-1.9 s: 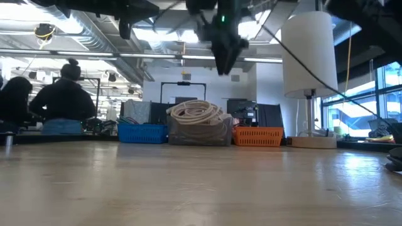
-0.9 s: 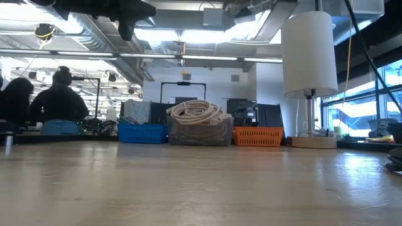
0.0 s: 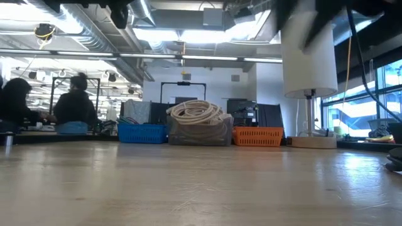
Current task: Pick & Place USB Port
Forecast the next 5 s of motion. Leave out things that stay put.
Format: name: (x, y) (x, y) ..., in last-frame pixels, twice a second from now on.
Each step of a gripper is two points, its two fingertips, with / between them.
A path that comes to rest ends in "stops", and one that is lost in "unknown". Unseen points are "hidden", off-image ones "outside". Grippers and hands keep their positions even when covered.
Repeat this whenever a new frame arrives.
black coiled USB cable: (401, 160) (401, 160) (401, 160) hidden hidden (387, 158) (305, 116) (247, 85) (242, 80) (251, 98) (259, 120)
robot's left gripper: outside outside outside outside outside outside outside outside (144, 0)/outside (145, 9)/(144, 7) (145, 9)/(144, 7)
robot's right gripper: (281, 36)/(305, 46) (373, 123)/outside (395, 162)/outside (381, 132)/outside outside outside (323, 125)/(324, 125) (232, 89)/(232, 89) (245, 82)/(245, 82) (255, 99)/(255, 99) (262, 121)/(262, 121)

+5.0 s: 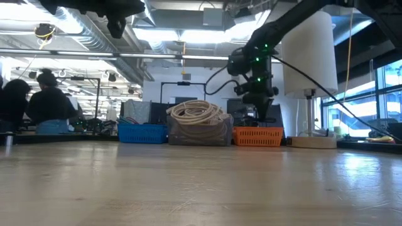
robot's left gripper: (145, 9)/(144, 7) (146, 12)/(145, 10) (145, 12)/(145, 10) (145, 12)/(145, 9) (145, 11)/(145, 9) (145, 12)/(145, 9) (145, 11)/(145, 9) (145, 12)/(145, 9) (145, 12)/(145, 9) (145, 11)/(145, 9) (131, 1)/outside
robot's right gripper: (262, 121)/(262, 121) (261, 130)/(261, 130) (258, 130)/(262, 128) (247, 95)/(252, 95) (250, 40)/(253, 44) (267, 28)/(267, 28) (308, 48)/(307, 48) (321, 46)/(321, 46) stops

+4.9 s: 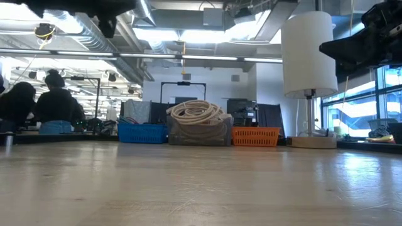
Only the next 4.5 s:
robot's left gripper: (137, 6)/(137, 4) (108, 2)/(107, 0) (104, 26)/(103, 25) (105, 45)/(104, 44) stops

